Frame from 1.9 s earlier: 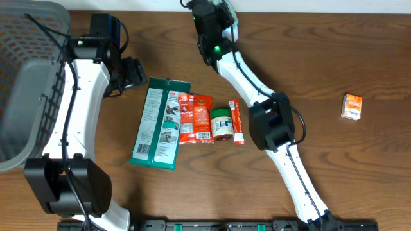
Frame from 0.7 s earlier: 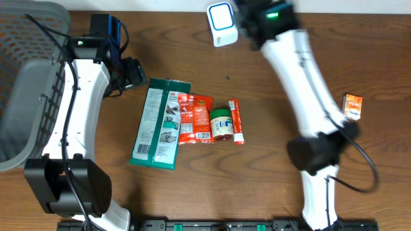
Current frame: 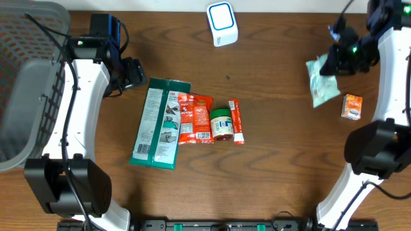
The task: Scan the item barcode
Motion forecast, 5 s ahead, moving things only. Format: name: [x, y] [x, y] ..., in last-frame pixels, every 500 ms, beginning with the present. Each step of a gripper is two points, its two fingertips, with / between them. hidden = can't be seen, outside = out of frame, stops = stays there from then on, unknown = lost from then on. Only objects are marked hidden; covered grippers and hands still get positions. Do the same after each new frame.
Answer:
mint green wipes packet: [322, 81] [320, 99] [319, 107] [320, 107] [328, 109] [339, 111] stops
robot's right gripper: [322, 76]/[322, 76] [317, 100]/[321, 100] [319, 93]/[330, 95] [295, 104]/[297, 104] [307, 109]/[308, 109] [323, 113]/[324, 113] [309, 95]/[317, 97] [243, 100]/[266, 99] [233, 117]/[239, 116] [234, 119]/[243, 118] [234, 121]/[242, 121]

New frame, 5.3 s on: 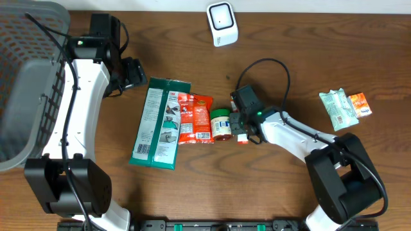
red stick sachet: [240, 121] [266, 121] [268, 121] [266, 119] [263, 116] [261, 114] [261, 114] [262, 114] [262, 114] [263, 114] hidden
robot's right gripper: [238, 123]/[243, 122] [264, 120]/[277, 120] [266, 127]/[274, 128] [264, 127]/[265, 127] [264, 124]/[269, 123] [258, 122]/[264, 120] [259, 122]/[265, 121] [259, 121]/[265, 119] [260, 123]/[265, 121] [261, 122]/[266, 121] [266, 122]/[267, 122]

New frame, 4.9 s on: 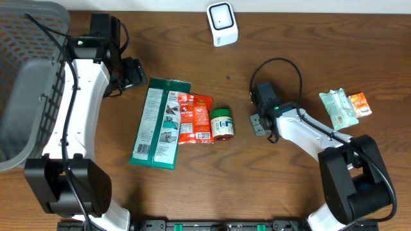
red stick sachet: hidden hidden [261, 115] [265, 116] [269, 116] [271, 116] [272, 116] [272, 116] [271, 117] [278, 82] [275, 28]
robot's right gripper: [265, 123]/[268, 122] [263, 128]/[263, 128] [263, 123]/[263, 123] [267, 126]/[267, 126] [268, 125]/[277, 125] [272, 122]/[282, 121] [267, 125]/[278, 122] [268, 127]/[281, 124] [273, 124]/[273, 124] [278, 107]/[278, 107] [275, 45]/[275, 45]

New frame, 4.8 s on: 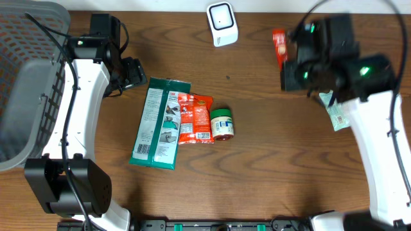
red stick sachet: [283, 56] [243, 13] [230, 14] [223, 17] [225, 22] [237, 21] [268, 24] [300, 68] [319, 98] [326, 103] [326, 103]
robot's right gripper: [285, 72]/[285, 72] [242, 26]/[242, 26] [230, 30]/[230, 30] [229, 33]/[229, 33] [232, 37]/[232, 37] [231, 40]/[231, 40] [277, 41]/[277, 41] [300, 90]/[300, 90] [314, 112]/[314, 112] [316, 112]/[316, 112] [320, 113]/[320, 113]

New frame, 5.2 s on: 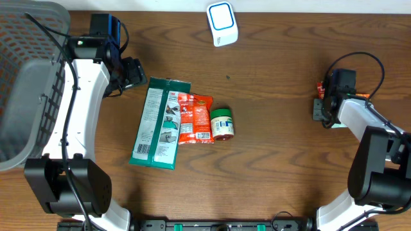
green-lidded jar: [222, 124] [222, 124] [222, 124] [222, 124] [222, 124] [222, 124] [223, 124] [226, 121] [228, 117] [224, 102] [229, 101]
robot's right gripper: [324, 113]/[328, 113] [315, 110]/[330, 111] [285, 105]/[301, 105] [235, 104]/[250, 100] [214, 100]/[241, 92] [205, 116]/[230, 109] [212, 121]/[233, 119] [218, 120]/[237, 117] [217, 110]/[235, 107] [212, 90]/[230, 86] [217, 87]/[235, 83]

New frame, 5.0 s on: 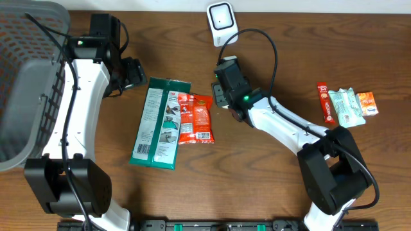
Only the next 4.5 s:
robot's right gripper: [217, 87]/[235, 83] [216, 92]/[241, 86] [219, 83]/[249, 75] [220, 96]/[250, 88] [217, 104]/[244, 97] [222, 106]/[243, 99] [222, 106]/[243, 100] [223, 108]/[244, 101] [223, 108]/[244, 102] [226, 110]/[243, 105]

